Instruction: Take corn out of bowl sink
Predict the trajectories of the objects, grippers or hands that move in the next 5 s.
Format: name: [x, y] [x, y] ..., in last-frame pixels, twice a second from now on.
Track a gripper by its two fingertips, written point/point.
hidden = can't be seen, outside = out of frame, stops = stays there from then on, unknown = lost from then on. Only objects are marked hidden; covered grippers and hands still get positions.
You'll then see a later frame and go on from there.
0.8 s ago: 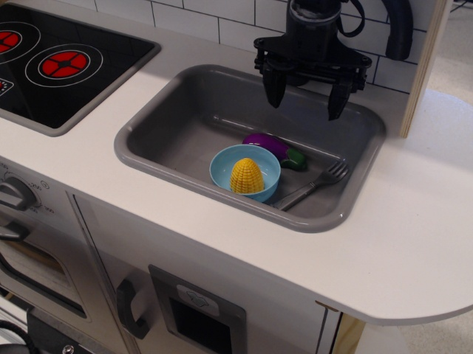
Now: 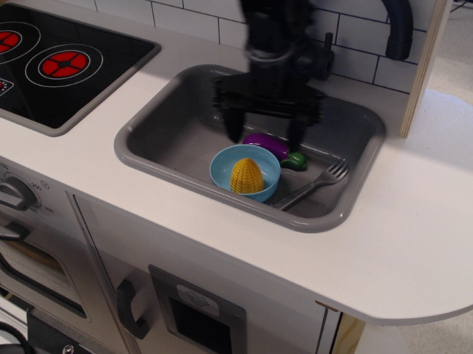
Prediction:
yellow toy corn: [247, 178] [247, 178] [246, 179] [244, 179] [243, 181] [250, 161] [242, 129] [213, 125] [190, 136] [193, 147] [195, 151]
black robot gripper: [235, 142]/[292, 151] [224, 155]/[279, 160] [218, 167]/[271, 170] [218, 180]/[267, 183] [221, 186]/[263, 189] [229, 168]/[269, 168] [221, 138]/[261, 135] [193, 132]/[231, 131] [171, 142]/[208, 142] [172, 144]/[217, 144] [175, 129]/[229, 127]

